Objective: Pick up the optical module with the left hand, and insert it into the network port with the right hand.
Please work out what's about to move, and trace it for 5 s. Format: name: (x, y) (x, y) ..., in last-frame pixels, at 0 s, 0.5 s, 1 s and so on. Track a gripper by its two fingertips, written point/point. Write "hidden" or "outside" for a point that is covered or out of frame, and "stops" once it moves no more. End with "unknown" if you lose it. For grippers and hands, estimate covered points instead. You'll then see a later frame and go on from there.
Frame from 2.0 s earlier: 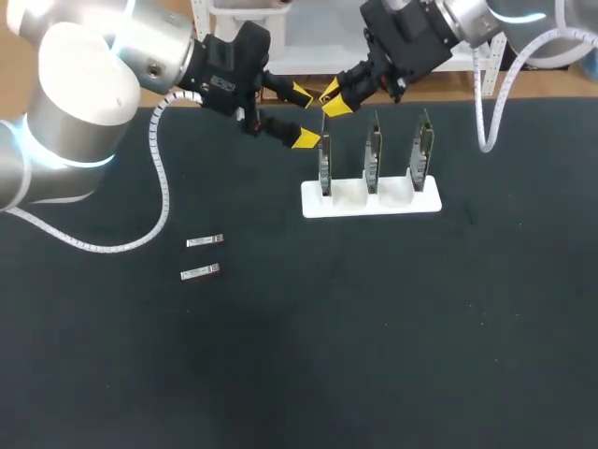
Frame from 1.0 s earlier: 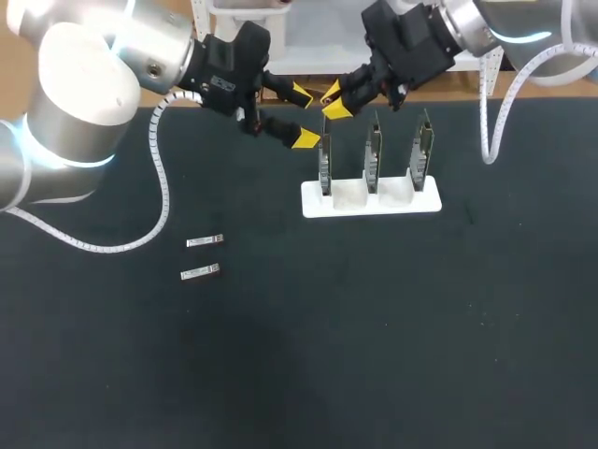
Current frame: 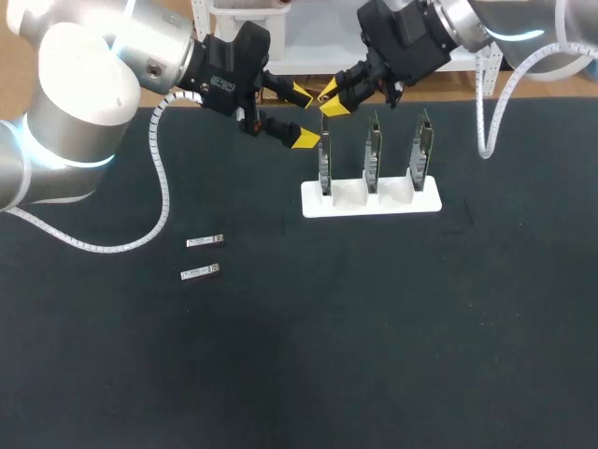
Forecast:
silver optical module: (324, 109) (325, 109) (325, 109) (324, 110) (325, 111) (326, 114) (325, 118) (326, 122) (327, 127) (325, 134) (325, 134)
robot's right gripper: (324, 108)/(323, 102) (326, 108)/(325, 101) (325, 110)/(324, 104) (326, 111)/(324, 104) (326, 110)/(324, 104) (326, 113)/(325, 107) (326, 117)/(325, 110) (327, 121)/(327, 114) (327, 126)/(327, 117) (339, 126)/(338, 87) (349, 123)/(350, 92)

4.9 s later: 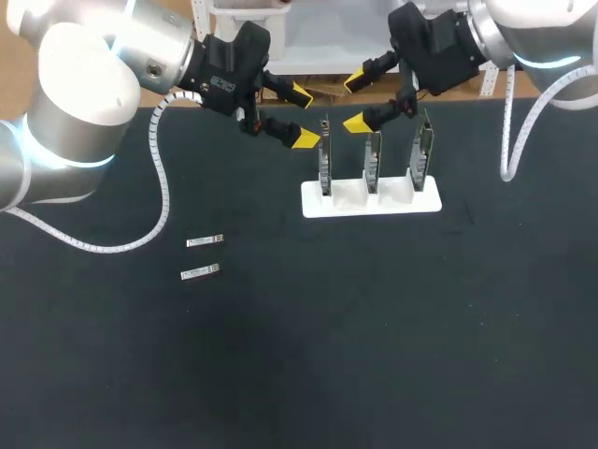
robot's right gripper: (348, 125)/(349, 88) (350, 113)/(350, 107) (341, 112)/(341, 112) (330, 113)/(330, 113) (324, 115)/(324, 115) (321, 116)/(321, 116) (322, 119)/(322, 119) (325, 104)/(325, 104) (376, 95)/(376, 95) (402, 102)/(402, 101) (366, 105)/(366, 105)

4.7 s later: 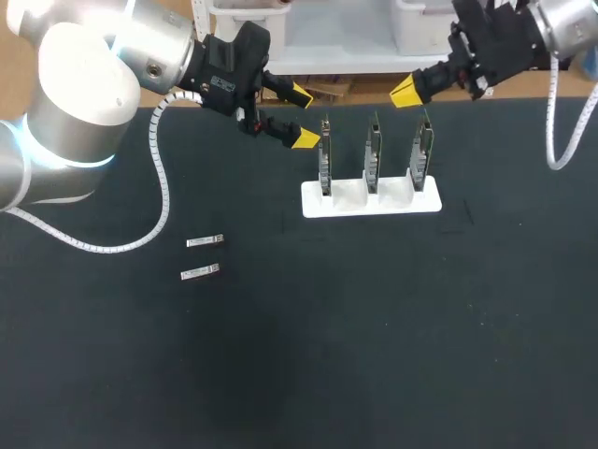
robot's right gripper: (395, 99)/(395, 99) (350, 109)/(350, 108) (328, 116)/(328, 116) (320, 113)/(320, 113) (319, 115)/(319, 115) (318, 117)/(318, 117) (331, 93)/(331, 92) (391, 95)/(391, 95) (413, 104)/(413, 103) (405, 111)/(405, 111) (400, 114)/(400, 114)

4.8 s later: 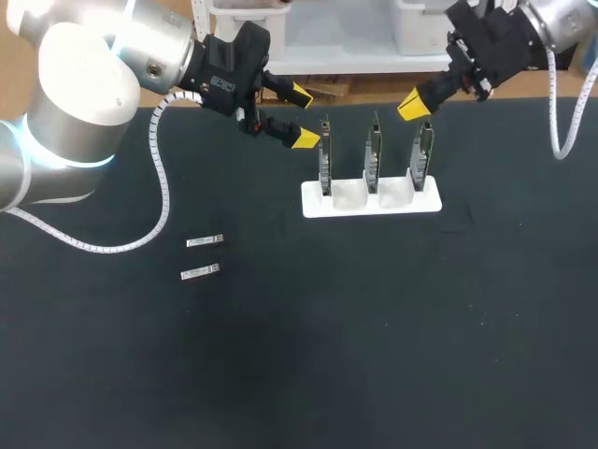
robot's left gripper: (309, 103)/(315, 139) (309, 103)/(315, 139) (309, 103)/(315, 139) (309, 103)/(315, 139) (297, 105)/(297, 147) (247, 143)/(249, 184) (214, 197)/(221, 234) (199, 198)/(202, 232) (206, 191)/(206, 225) (201, 209)/(196, 253) (192, 218)/(194, 261)
robot's right gripper: (402, 113)/(402, 113) (400, 117)/(399, 117) (399, 114)/(399, 114) (403, 125)/(395, 104) (405, 130)/(394, 100) stops

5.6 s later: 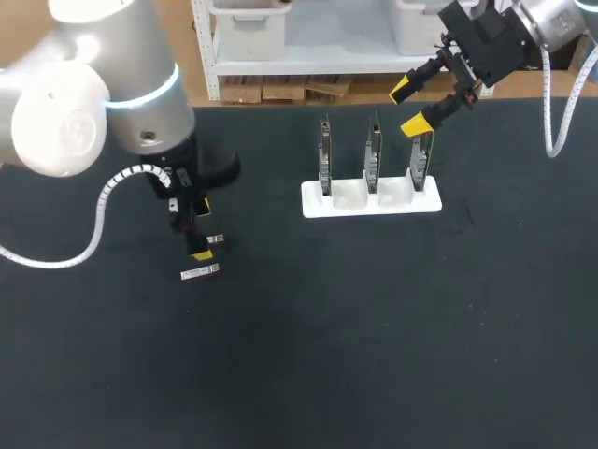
robot's left gripper: (204, 215)/(205, 255) (201, 222)/(203, 262) (198, 224)/(200, 264) (195, 221)/(199, 260) (193, 219)/(198, 259) (195, 224)/(200, 264) (192, 220)/(198, 260) (192, 220)/(200, 260) (195, 221)/(204, 261) (192, 224)/(201, 260) (191, 240)/(192, 246)

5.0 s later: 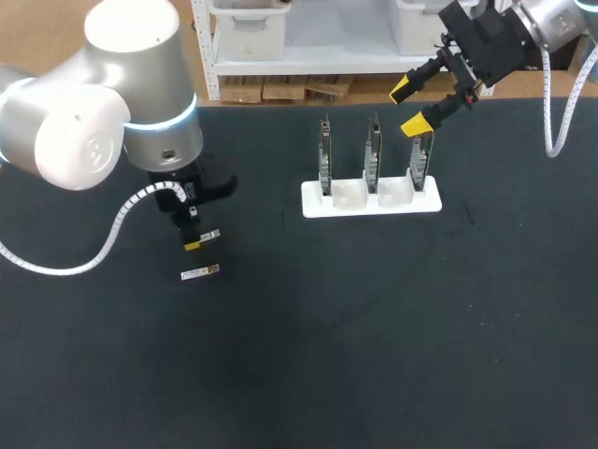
silver optical module: (202, 238) (197, 226) (200, 205) (202, 183) (216, 164) (231, 146) (256, 119) (275, 99) (298, 87) (315, 82) (328, 79)
robot's left gripper: (191, 240)/(192, 246) (185, 231)/(186, 236) (183, 194)/(184, 200) (179, 195)/(179, 201) (229, 155)/(228, 161) (233, 140)/(232, 146) (247, 122)/(247, 129) (265, 105)/(264, 112) (295, 92)/(294, 99) (299, 91)/(297, 97) (324, 86)/(323, 93)

